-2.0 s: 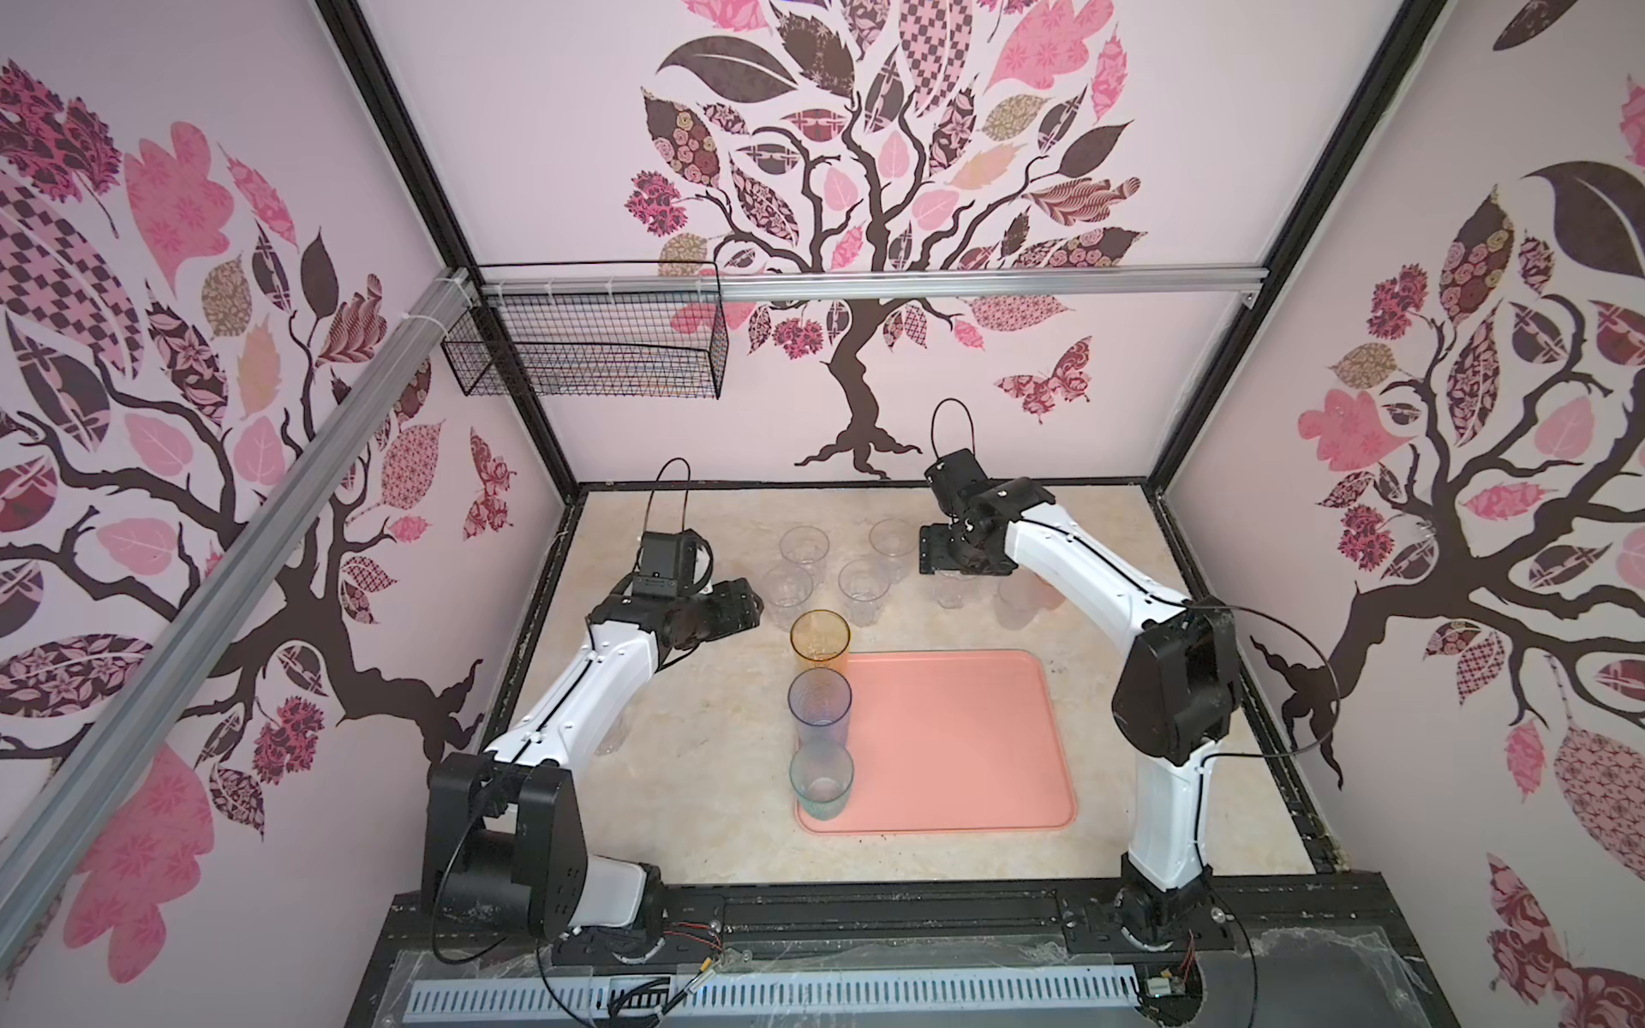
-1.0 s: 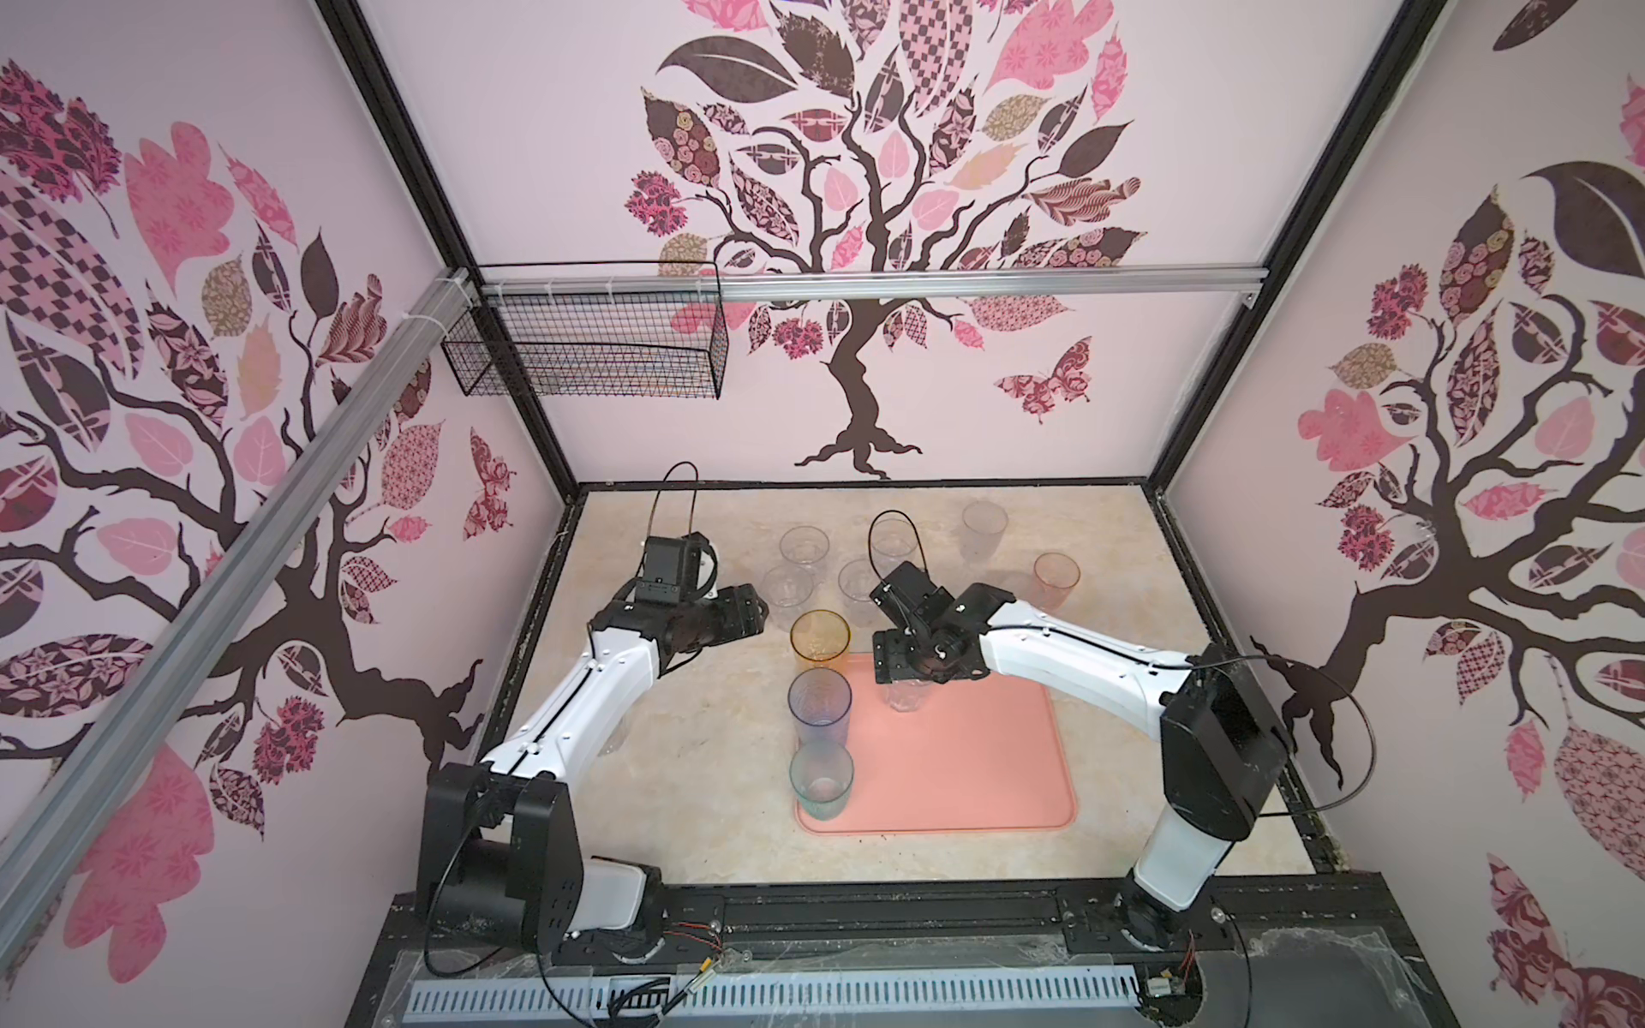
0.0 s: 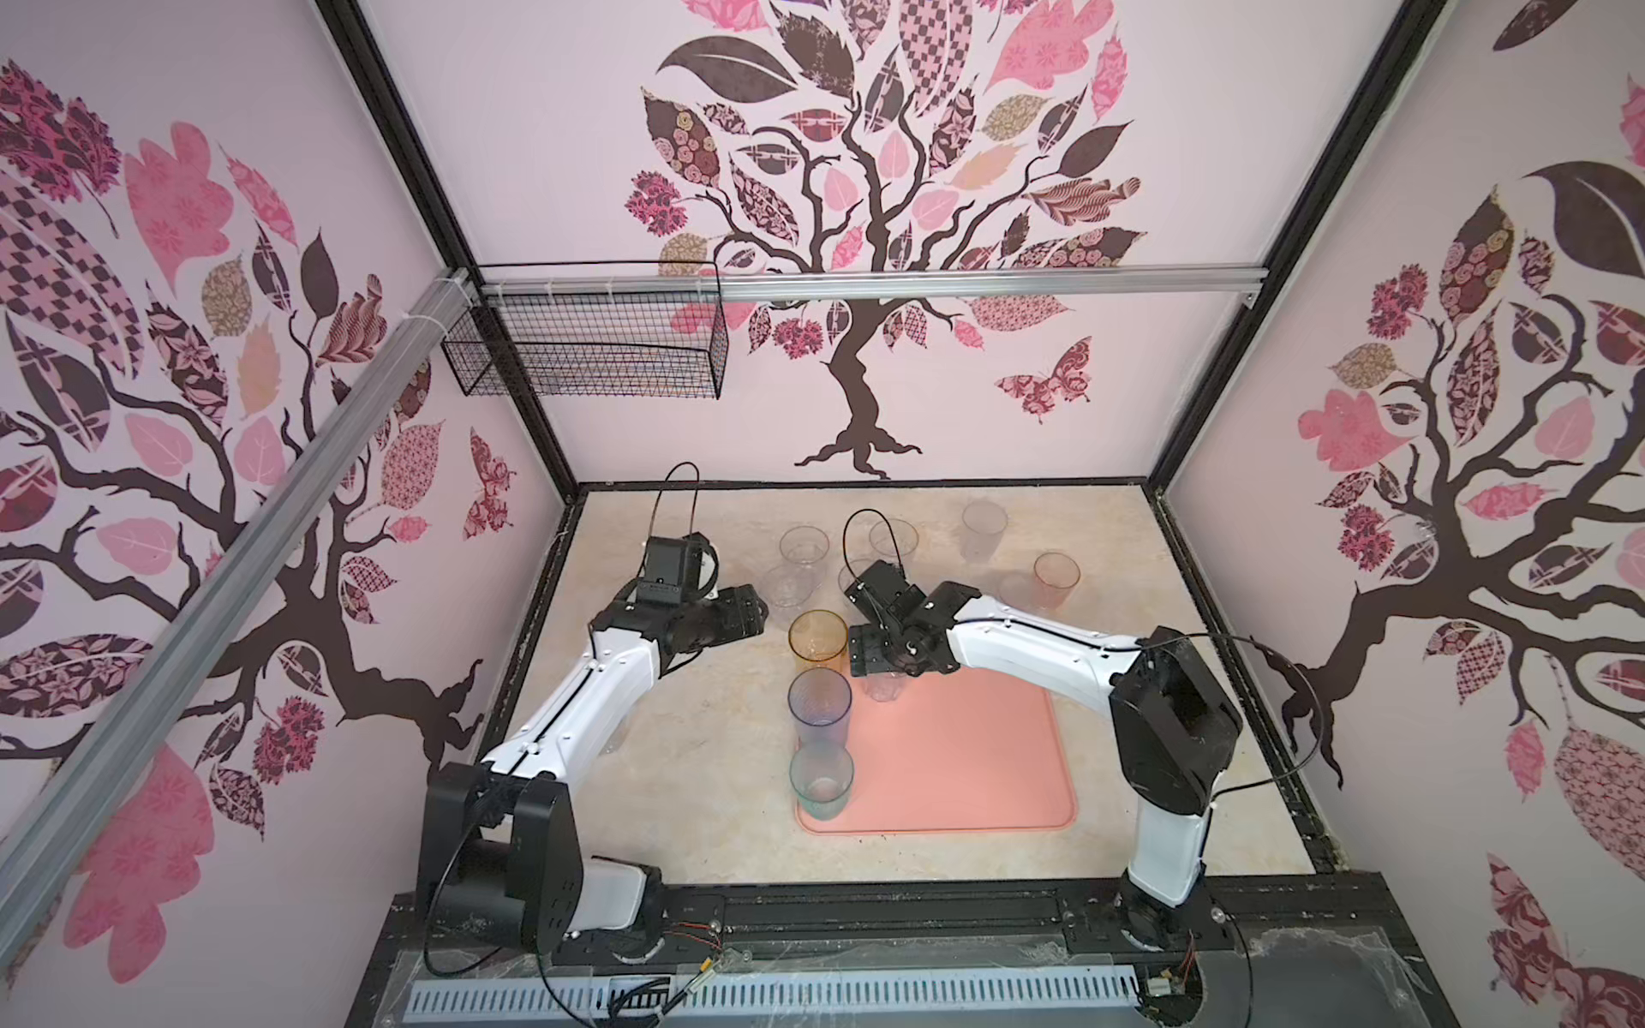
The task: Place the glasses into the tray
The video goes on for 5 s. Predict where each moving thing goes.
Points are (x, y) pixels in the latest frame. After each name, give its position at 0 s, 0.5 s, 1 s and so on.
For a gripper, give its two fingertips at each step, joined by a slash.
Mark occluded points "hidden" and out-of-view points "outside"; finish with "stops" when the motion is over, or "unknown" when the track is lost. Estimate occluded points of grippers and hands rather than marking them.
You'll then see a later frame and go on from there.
clear glass: (892, 550) (892, 550) (892, 550) (892, 550) (892, 550) (892, 549) (897, 539) (915, 514) (936, 584) (938, 686) (920, 732)
robot's left gripper: (723, 622)/(766, 610) (723, 622)/(765, 610) (716, 613)/(761, 604) (762, 565)/(814, 574) (771, 553)/(821, 566) (796, 553)/(842, 564) (801, 556)/(845, 565) (788, 539)/(835, 549) (770, 573)/(820, 589) (797, 645)/(844, 675) (776, 651)/(828, 677)
robot's right gripper: (858, 657)/(913, 653) (857, 657)/(916, 654) (878, 589)/(938, 590) (924, 517)/(954, 523) (904, 522)/(928, 526) (905, 540)/(919, 542) (914, 539)/(918, 539) (939, 516)/(943, 516) (958, 586)/(963, 587) (964, 687)/(969, 687) (944, 731)/(949, 730)

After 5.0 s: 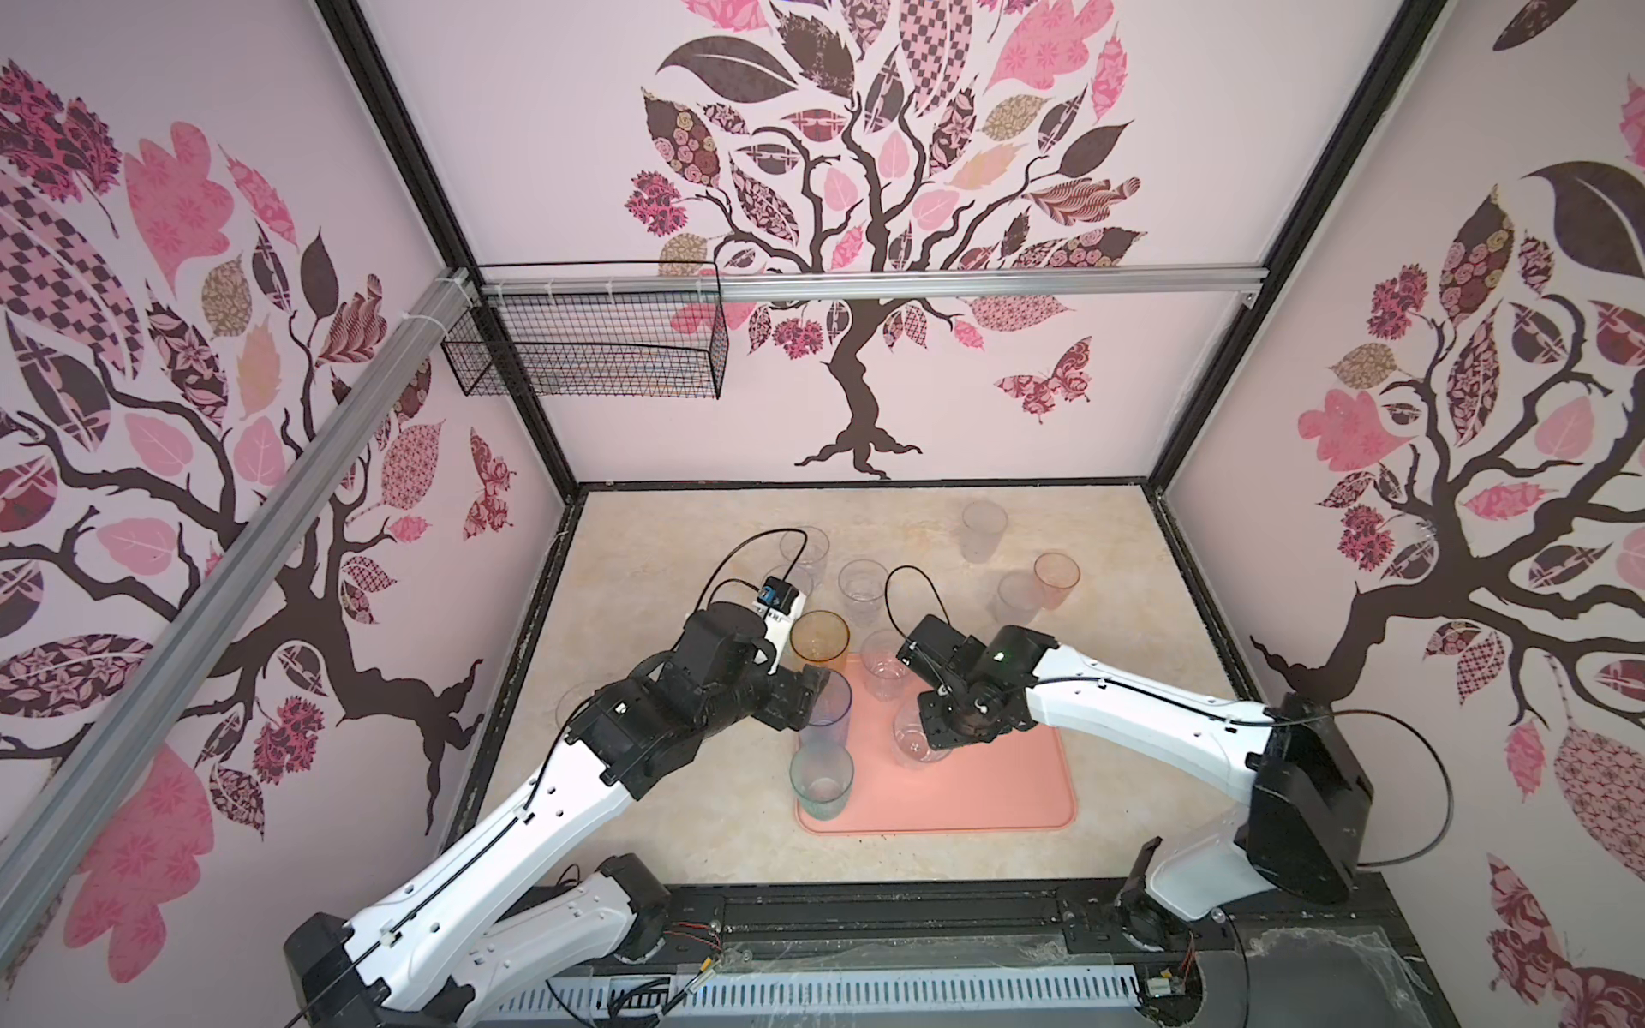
clear glass: (920, 732) (896, 735) (887, 732) stops
robot's left gripper: (776, 651)/(828, 677) (763, 646)/(818, 670) (761, 645)/(817, 670) (761, 645)/(818, 670) (761, 646)/(818, 671) (761, 647)/(818, 672) (762, 647)/(818, 672) (747, 641)/(806, 662) (724, 615)/(792, 628) (701, 598)/(769, 603) (703, 608)/(769, 615)
robot's right gripper: (944, 731)/(949, 730) (918, 728)/(923, 726) (913, 723)/(918, 722) (909, 720)/(918, 718) (908, 714)/(916, 712) (906, 710)/(914, 708) (909, 706)/(919, 703) (902, 678)/(926, 673) (917, 587)/(984, 580) (954, 531)/(1015, 544) (992, 513)/(1028, 530)

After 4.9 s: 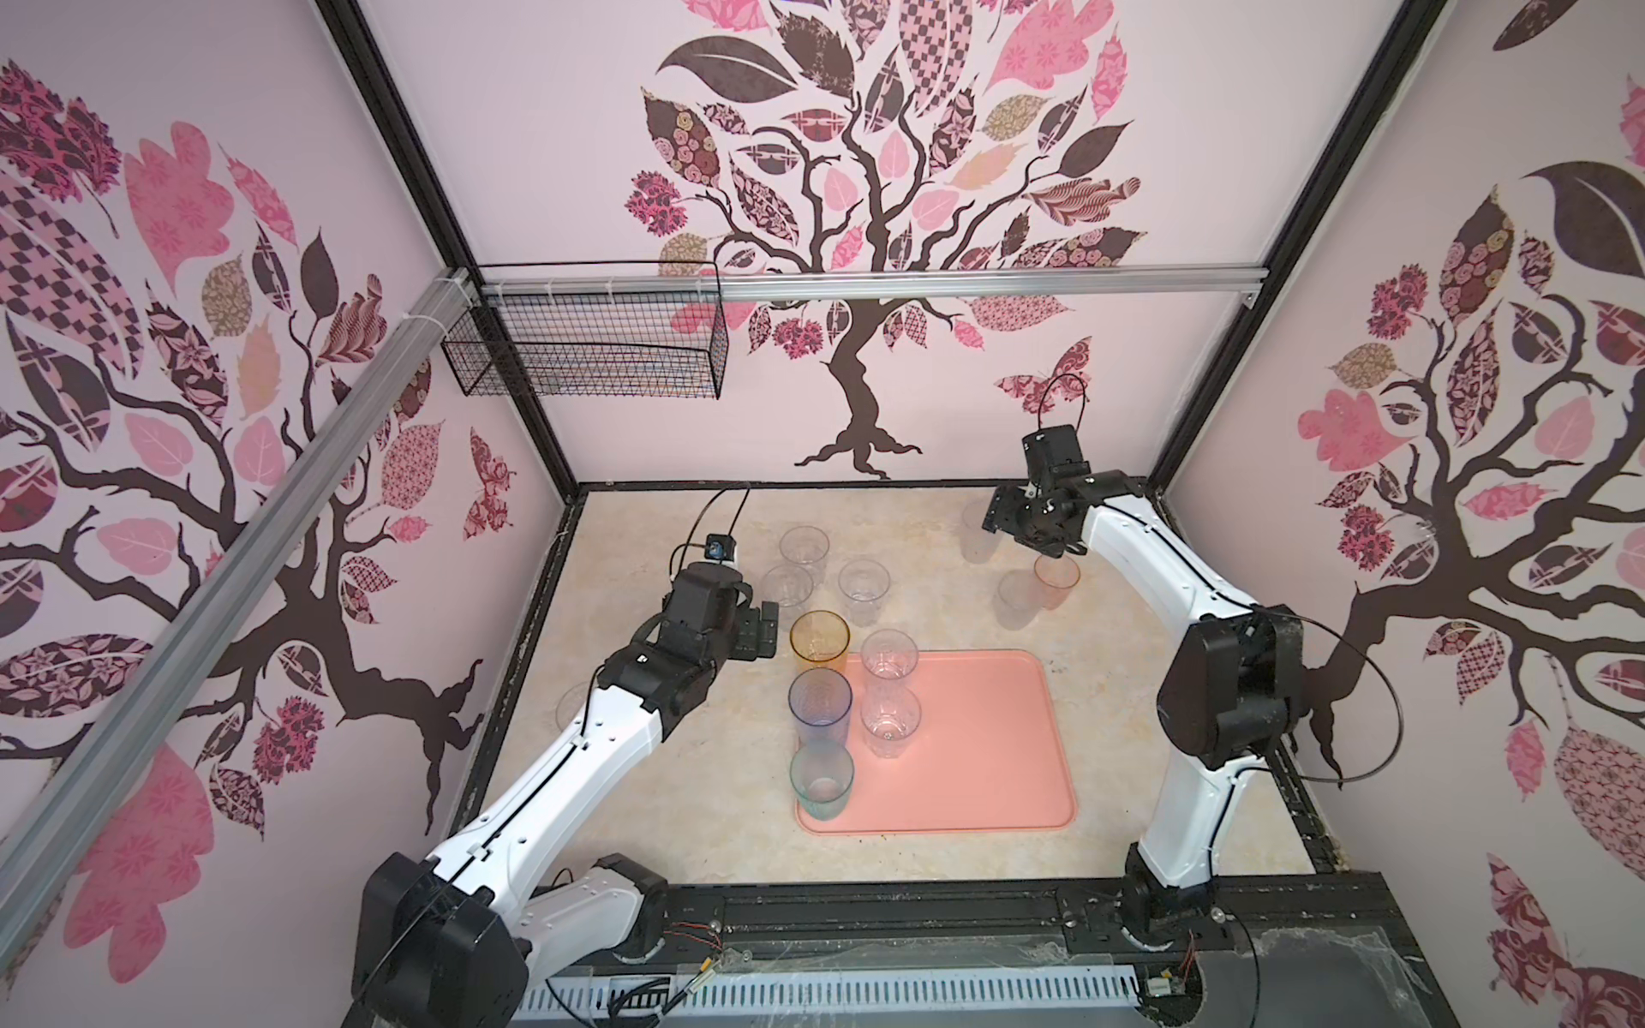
clear glass: (864, 591) (864, 591) (864, 591) (864, 591) (859, 594) (883, 586) (908, 579) (937, 626) (961, 740) (936, 772) (904, 785)
robot's left gripper: (702, 603)/(769, 610) (712, 614)/(776, 622) (714, 617)/(777, 625) (714, 617)/(778, 625) (714, 618)/(778, 625) (714, 619)/(777, 625) (709, 615)/(769, 620) (749, 611)/(811, 626) (761, 641)/(824, 659) (747, 650)/(811, 666) (734, 650)/(801, 666)
robot's right gripper: (987, 519)/(1029, 537) (962, 516)/(994, 530) (894, 561)/(919, 567) (874, 571)/(893, 574) (878, 578)/(884, 579) (887, 578)/(890, 578) (924, 563)/(927, 563) (977, 604)/(981, 604) (997, 726)/(1000, 725) (968, 763)/(972, 763) (934, 778)/(938, 777)

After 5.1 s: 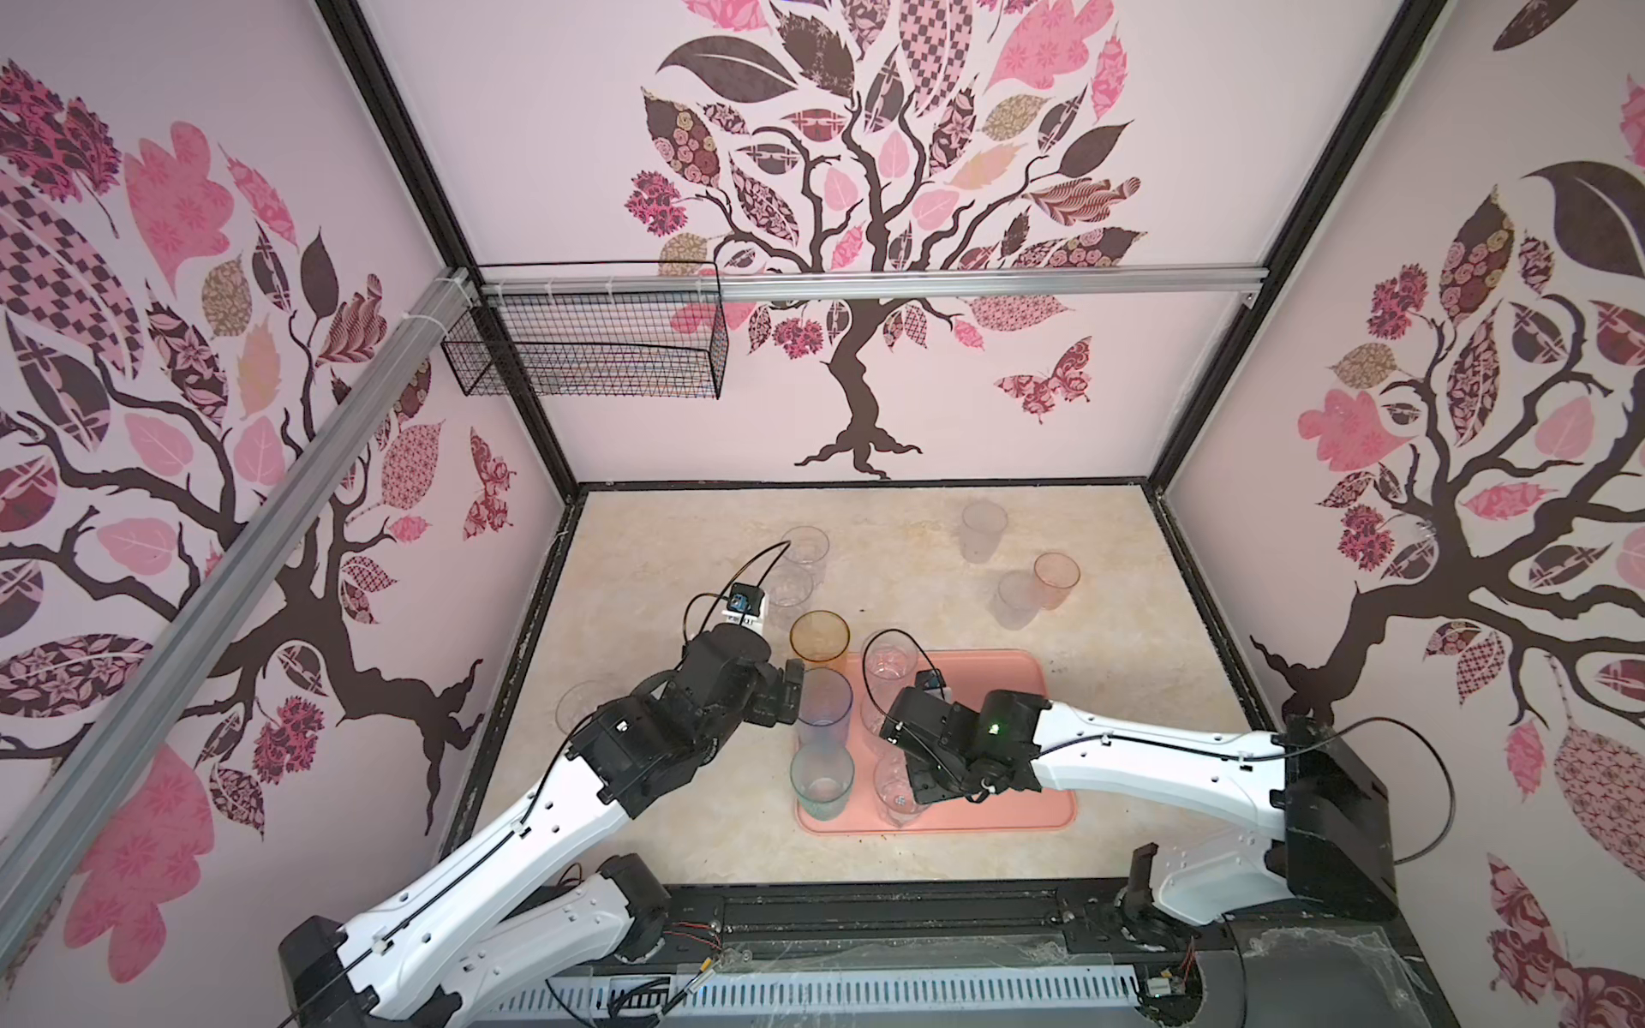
clear glass: (786, 596) (786, 596) (786, 596) (786, 596) (786, 596) (786, 596) (786, 596) (786, 596) (781, 596) (826, 527) (948, 568)
robot's left gripper: (732, 649)/(800, 665) (727, 651)/(794, 666) (726, 650)/(793, 665) (693, 642)/(761, 649) (695, 598)/(749, 588) (733, 591)/(771, 584) (745, 578)/(777, 578) (754, 580)/(764, 581) (751, 579)/(752, 579) (752, 516)/(753, 516) (933, 570)/(934, 571)
robot's right gripper: (929, 777)/(933, 776) (921, 774)/(924, 773) (917, 775)/(930, 772) (919, 722)/(946, 716) (918, 643)/(954, 638) (912, 640)/(947, 636) (911, 643)/(945, 640) (918, 650)/(952, 647) (921, 647)/(955, 644) (942, 627)/(975, 629) (1032, 618)/(1062, 632)

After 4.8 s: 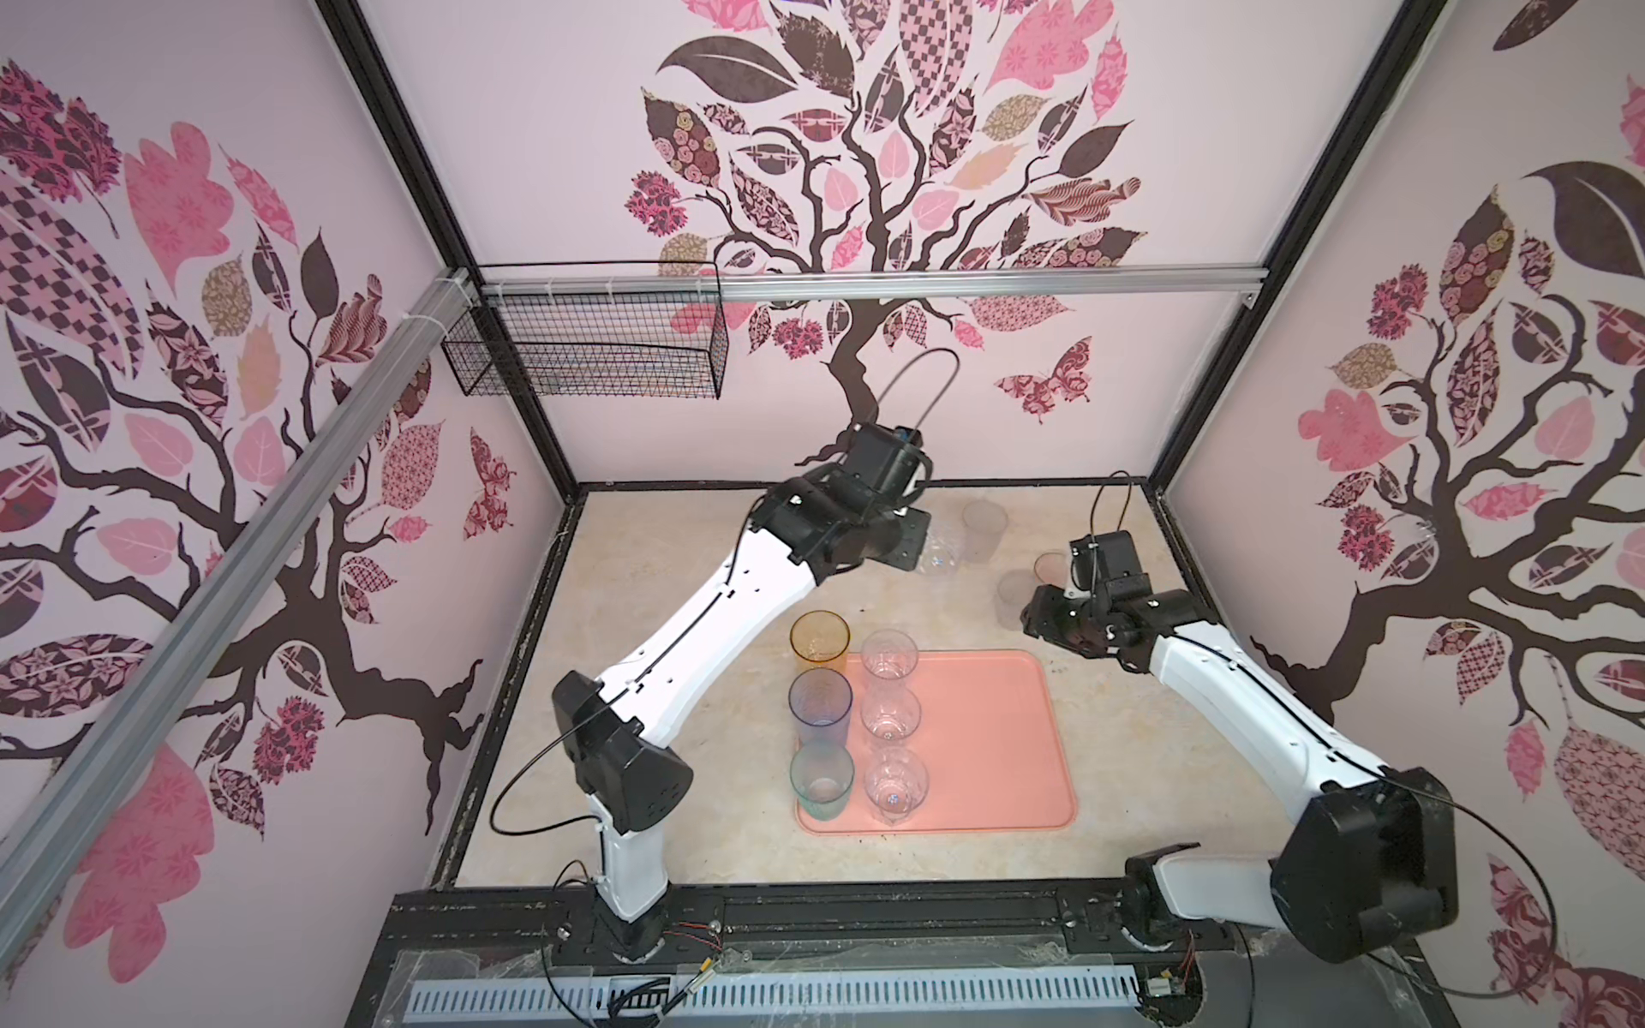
clear glass: (936, 545) (974, 615) (968, 645) (958, 661) stops
robot's left gripper: (899, 528)/(900, 529) (948, 605)/(949, 605) (941, 622)/(942, 622) (932, 638)/(933, 639) (928, 635)/(936, 639) (928, 599)/(950, 609) (767, 549)/(803, 555) (686, 633)/(718, 622) (699, 644)/(731, 633) stops
robot's right gripper: (1019, 616)/(1049, 628) (1032, 629)/(1063, 643) (1032, 629)/(1062, 644) (1029, 629)/(1059, 643) (1028, 629)/(1057, 643) (1028, 630)/(1056, 644) (978, 632)/(1007, 641) (880, 588)/(908, 591) (821, 533)/(847, 537) (816, 553)/(836, 555) (828, 570)/(835, 572)

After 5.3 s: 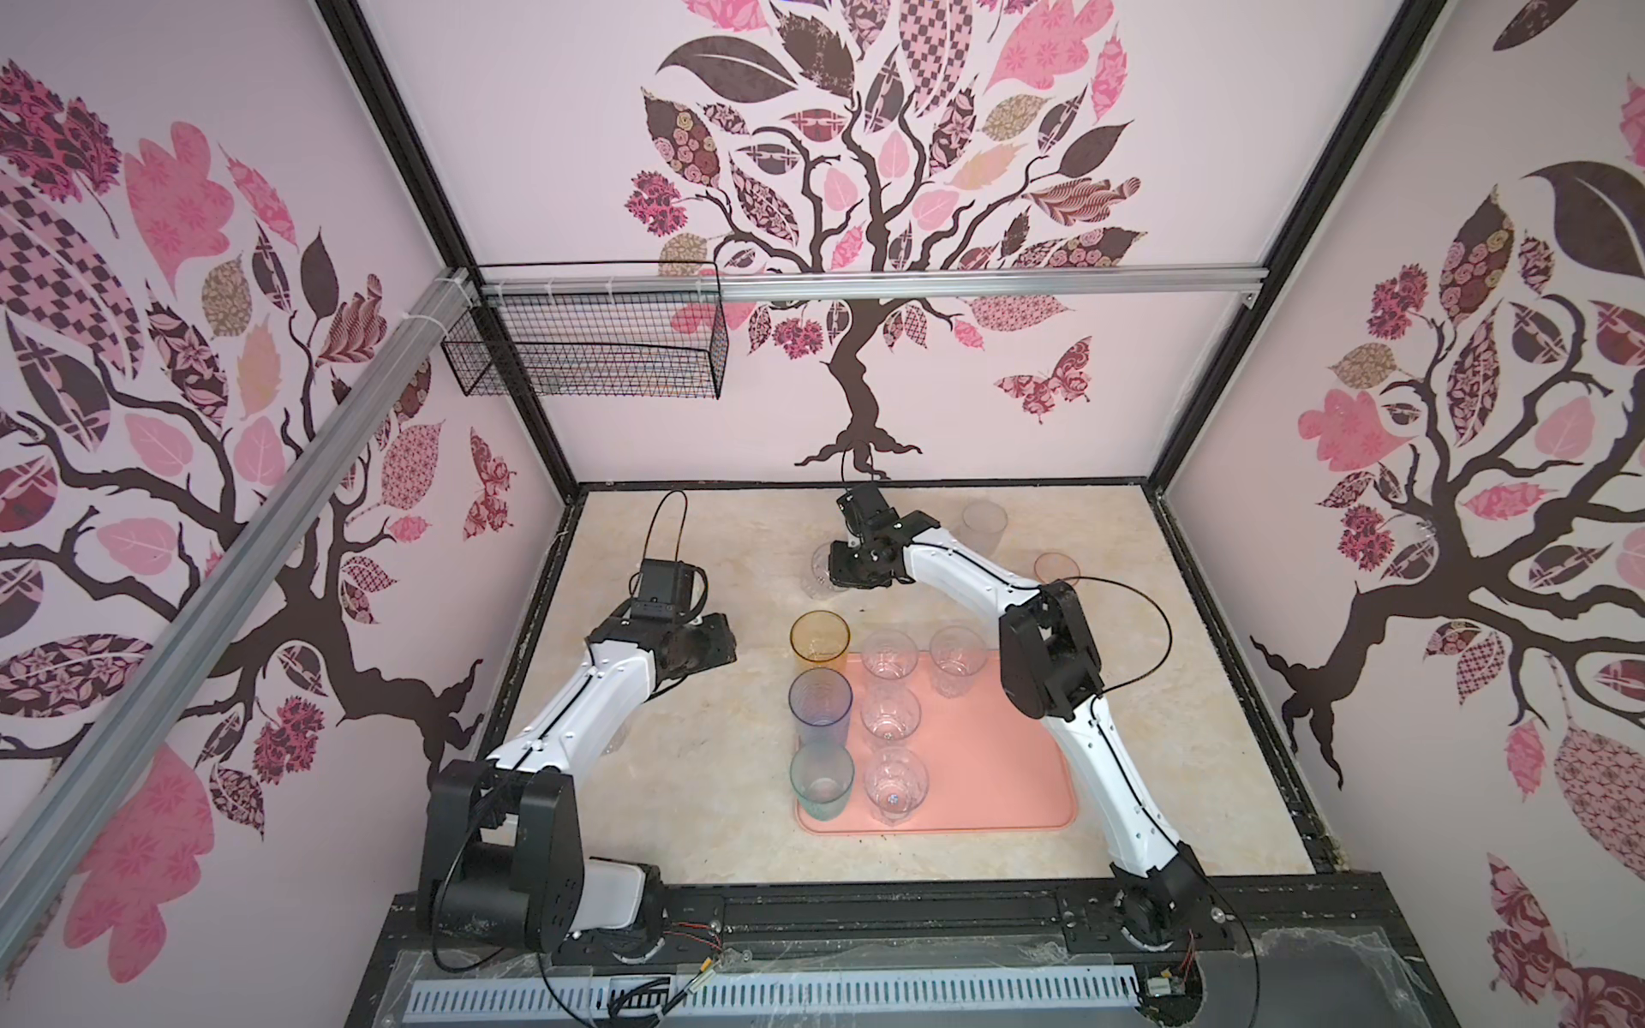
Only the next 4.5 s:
clear glass: (828, 568) (837, 534) (873, 549) (905, 602) (934, 660) (963, 718) stops
robot's left gripper: (703, 651)/(734, 641) (696, 644)/(728, 636) (740, 614)/(777, 616) (819, 641)/(855, 656) (830, 646)/(867, 660) (828, 649)/(865, 664) (827, 652)/(864, 667) (829, 653)/(867, 668) (827, 655)/(865, 669) (740, 636)/(792, 645)
robot's right gripper: (833, 575)/(842, 576) (838, 529)/(847, 531) (883, 541)/(892, 542) (976, 640)/(986, 640) (1000, 730)/(1011, 730) (987, 733)/(997, 732) (976, 728)/(993, 728) (976, 727)/(994, 727) (966, 713)/(984, 713) (960, 674)/(994, 671)

